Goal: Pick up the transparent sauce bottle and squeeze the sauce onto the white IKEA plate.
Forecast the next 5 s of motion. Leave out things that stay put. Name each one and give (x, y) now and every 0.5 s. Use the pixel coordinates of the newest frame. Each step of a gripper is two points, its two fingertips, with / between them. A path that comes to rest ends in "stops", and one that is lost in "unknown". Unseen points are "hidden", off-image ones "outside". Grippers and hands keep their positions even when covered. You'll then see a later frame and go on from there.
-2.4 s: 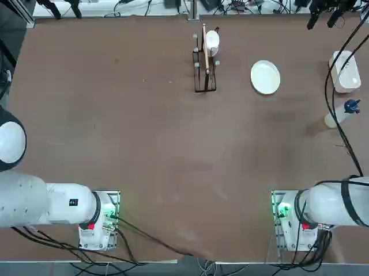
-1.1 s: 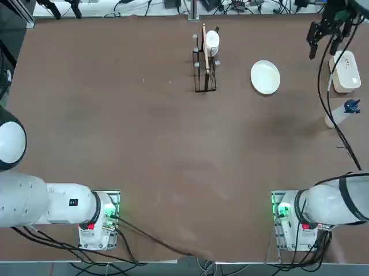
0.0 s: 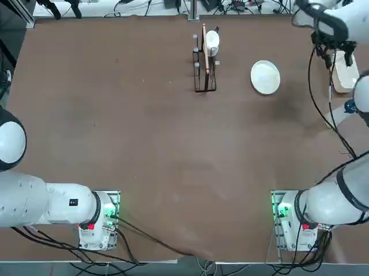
transparent sauce bottle with blue cap: (341, 114) (341, 114) (341, 114) (341, 114) (341, 114) (341, 114) (341, 113) (335, 99) (317, 76) (293, 64) (266, 60)
right gripper: (329, 68)/(349, 65) (334, 75)/(352, 70) (334, 94)/(347, 86) (333, 109)/(344, 99) (336, 118)/(346, 106) (341, 123)/(347, 111) (344, 121)/(346, 110) (338, 105)/(340, 95) (322, 81)/(322, 71) (300, 68)/(297, 58) (272, 64)/(266, 55)

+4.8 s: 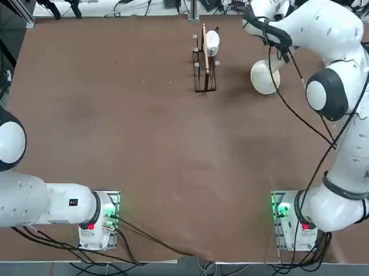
transparent sauce bottle with blue cap: (281, 60) (260, 64) (248, 72) (247, 80) (247, 80) (248, 77) (254, 74) (261, 73) (261, 76) (257, 78) (253, 80)
right gripper: (287, 63)/(283, 54) (265, 70)/(260, 59) (251, 81)/(247, 67) (248, 88)/(246, 74) (248, 88)/(245, 74) (250, 86)/(246, 72) (256, 83)/(252, 68) (263, 82)/(258, 67) (264, 85)/(259, 69) (260, 87)/(254, 72) (255, 89)/(249, 74)

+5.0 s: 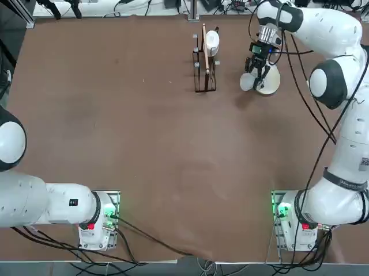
transparent sauce bottle with blue cap: (253, 80) (255, 72) (254, 74) (256, 66) (263, 63) (276, 63) (288, 64) (311, 84) (334, 103) (341, 110) (342, 114)
right gripper: (255, 89)/(249, 74) (258, 81)/(253, 66) (259, 79)/(254, 67) (261, 70)/(256, 59) (268, 66)/(264, 56) (281, 67)/(278, 58) (293, 68)/(291, 59) (315, 88)/(315, 79) (336, 108)/(338, 99) (343, 116)/(345, 106) (343, 120)/(346, 110)

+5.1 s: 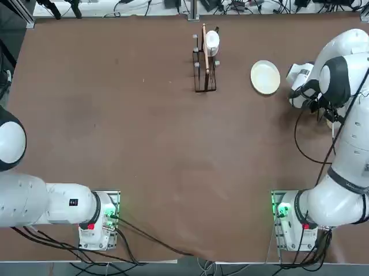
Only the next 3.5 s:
right gripper: (344, 121)/(346, 111) (342, 122)/(348, 109) (324, 109)/(333, 98) (314, 81)/(312, 70) (299, 75)/(291, 67) (295, 63)/(282, 55) (304, 40)/(287, 33) (318, 24)/(298, 21)

